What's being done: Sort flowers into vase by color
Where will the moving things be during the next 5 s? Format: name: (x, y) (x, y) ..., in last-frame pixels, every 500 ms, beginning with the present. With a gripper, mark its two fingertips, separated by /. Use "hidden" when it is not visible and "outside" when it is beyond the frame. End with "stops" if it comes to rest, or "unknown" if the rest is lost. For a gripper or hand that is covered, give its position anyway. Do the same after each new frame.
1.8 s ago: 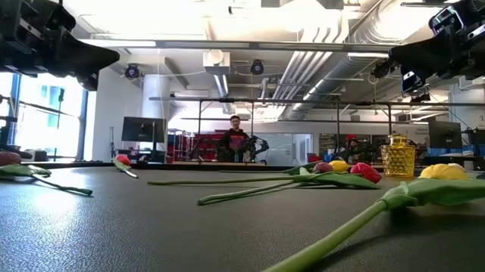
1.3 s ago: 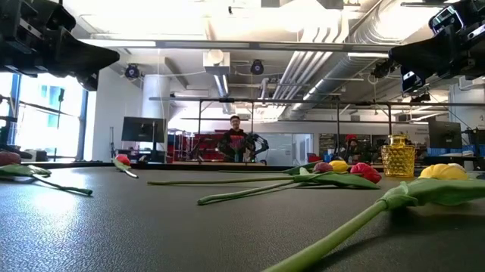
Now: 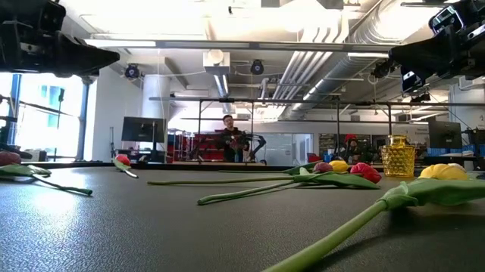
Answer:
pale pink tulip: (464, 172) (464, 172) (464, 172) (464, 172) (464, 172) (464, 172) hidden hidden hidden (393, 119) (391, 102)
left gripper: (119, 55)/(117, 59) (119, 40)/(118, 44) (125, 45)/(123, 49) (132, 45)/(130, 50) (135, 40)/(133, 44) (137, 38)/(136, 42) (138, 39)/(137, 44) (138, 43)/(137, 47) (139, 47)/(137, 50) stops
right gripper: (389, 52)/(390, 57) (384, 31)/(385, 36) (375, 72)/(377, 76) (356, 84)/(361, 94) (378, 90)/(392, 101) (431, 125)/(457, 128) (457, 149)/(483, 149) (466, 165)/(481, 165) (462, 171)/(469, 171) (410, 136)/(415, 136) (387, 104)/(392, 104)

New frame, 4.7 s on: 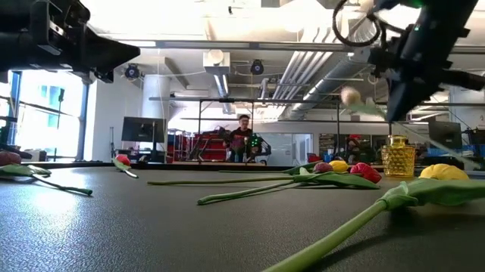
pale pink tulip: (393, 119) (389, 91) (389, 74) (394, 73) (398, 74) (400, 83) (400, 95) (394, 93) (388, 92) (386, 92) (383, 92)
left gripper: (140, 50)/(139, 54) (141, 49)/(139, 53) (141, 50)/(139, 54) (141, 52)/(139, 55) (141, 54)/(140, 57) (142, 57)/(141, 61) (143, 61)/(142, 64) stops
right gripper: (389, 122)/(393, 122) (386, 93)/(391, 93) (387, 75)/(391, 75) (391, 73)/(396, 73) (395, 74)/(401, 74) (396, 90)/(403, 89) (392, 109)/(405, 106) (383, 95)/(397, 96) (374, 82)/(390, 85) (366, 70)/(385, 70) (359, 59)/(380, 54)

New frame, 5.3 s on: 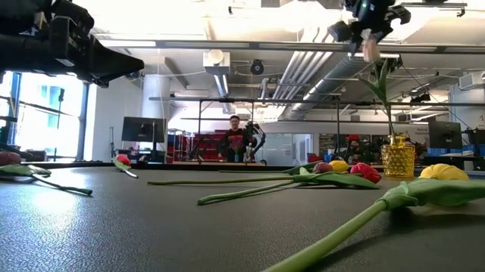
purple tulip: (283, 183) (283, 183) (283, 183) (283, 183) (283, 183) (283, 183) (283, 183) (283, 183) (285, 183) (318, 180) (330, 165)
red tulip: (307, 178) (307, 178) (307, 178) (307, 178) (307, 178) (307, 178) (307, 178) (307, 178) (308, 178) (334, 179) (350, 167)
right gripper: (354, 51)/(377, 45) (311, 56)/(323, 58) (277, 65)/(291, 71) (261, 72)/(282, 81) (277, 125)/(300, 131) (307, 156)/(325, 157) (308, 169)/(320, 170) (309, 173)/(319, 173) (312, 174)/(323, 174) (313, 175)/(322, 175) (299, 156)/(305, 155)

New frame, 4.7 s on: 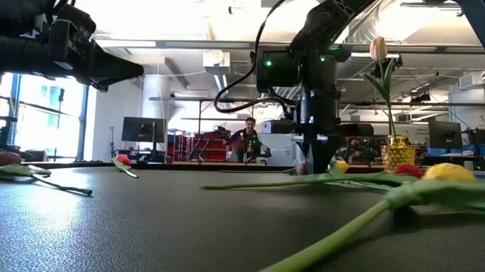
purple tulip: (337, 179) (323, 150) (299, 74) (322, 42) (355, 38) (372, 50) (383, 62) (388, 74) (387, 83) (383, 91) (381, 93)
red tulip: (350, 179) (348, 158) (328, 177) stops
right gripper: (314, 175)/(321, 175) (288, 136)/(292, 135) (285, 58)/(291, 60) (310, 19)/(315, 20) (342, 10)/(348, 10) (362, 20)/(369, 20) (376, 32)/(383, 31) (381, 42)/(388, 41) (378, 53)/(385, 53) (374, 58)/(389, 59) (369, 47)/(393, 53)

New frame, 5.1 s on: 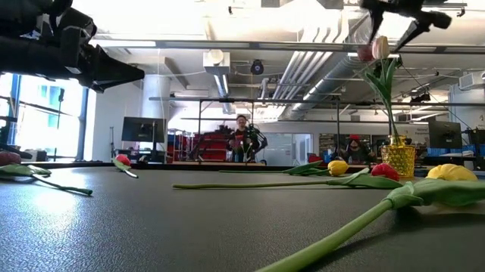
left gripper: (144, 73)/(142, 77) (144, 71)/(142, 76) (137, 69)/(130, 74) (120, 63)/(98, 69) (110, 59)/(80, 66) outside outside outside outside outside outside
right gripper: (368, 45)/(393, 52) (320, 9)/(333, 28) (277, 11)/(288, 29) (241, 37)/(260, 53) (215, 48)/(239, 65) (202, 36)/(228, 60) (192, 2)/(218, 37) (199, 0)/(222, 17) stops

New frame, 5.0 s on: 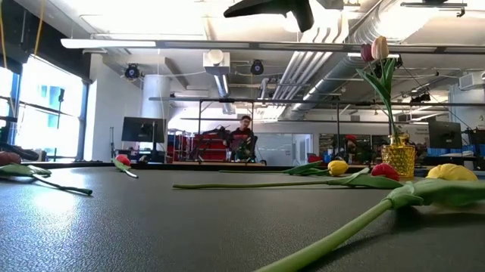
pale pink tulip: hidden hidden (21, 62) (171, 121) (210, 119) (214, 126) (217, 129) (236, 99) (265, 56) (289, 26) hidden
left gripper: outside outside (9, 74)/(6, 79) (155, 94)/(150, 100) (192, 97)/(188, 100) (195, 105)/(191, 110) (199, 110)/(195, 116) (203, 73)/(195, 79) (205, 55)/(194, 59) (207, 84)/(197, 88) (211, 105)/(202, 110)
right gripper: (200, 0)/(224, 14) (191, 0)/(212, 15) (148, 0)/(169, 49) (136, 49)/(170, 94) (180, 114)/(209, 128) (190, 113)/(207, 120) (195, 118)/(202, 121) (226, 96)/(231, 98) (264, 60)/(268, 61) (285, 30)/(289, 32) outside

